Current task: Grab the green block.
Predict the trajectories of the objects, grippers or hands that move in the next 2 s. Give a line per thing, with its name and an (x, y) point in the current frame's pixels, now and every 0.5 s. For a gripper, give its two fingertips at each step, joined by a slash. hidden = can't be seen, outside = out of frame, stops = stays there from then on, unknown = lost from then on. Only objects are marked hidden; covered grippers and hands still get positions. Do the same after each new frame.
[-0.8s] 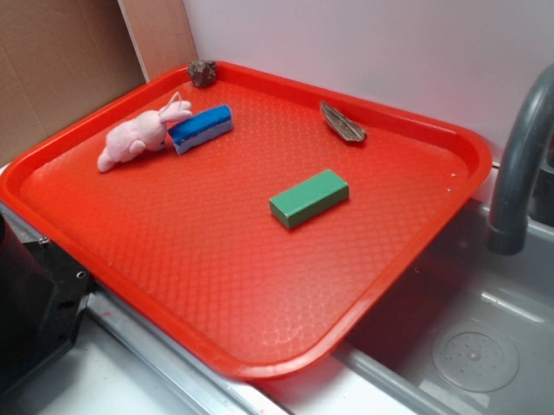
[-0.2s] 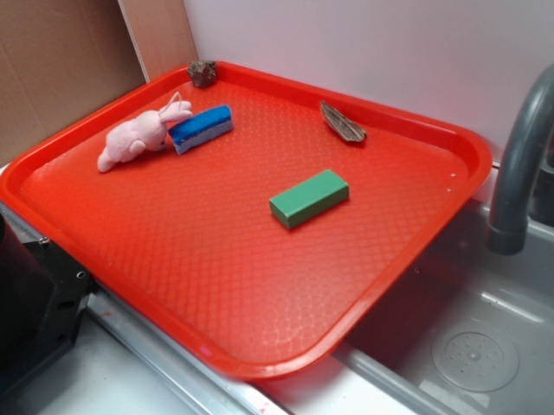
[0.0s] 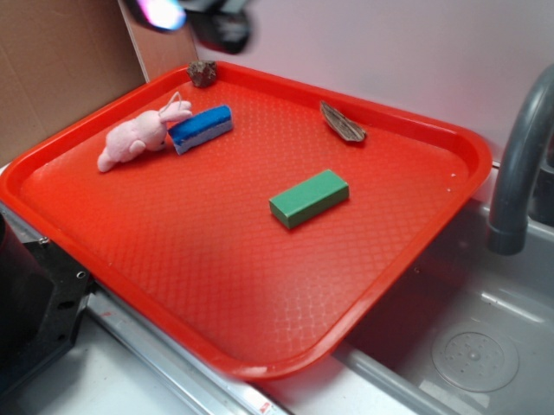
green block: (309, 199) (309, 199) (307, 198) (308, 196) (264, 141)
robot's right gripper: (172, 33)/(225, 49) (313, 128)/(367, 151) (302, 162)/(351, 187) (297, 202)/(340, 235) (282, 178)/(315, 203)

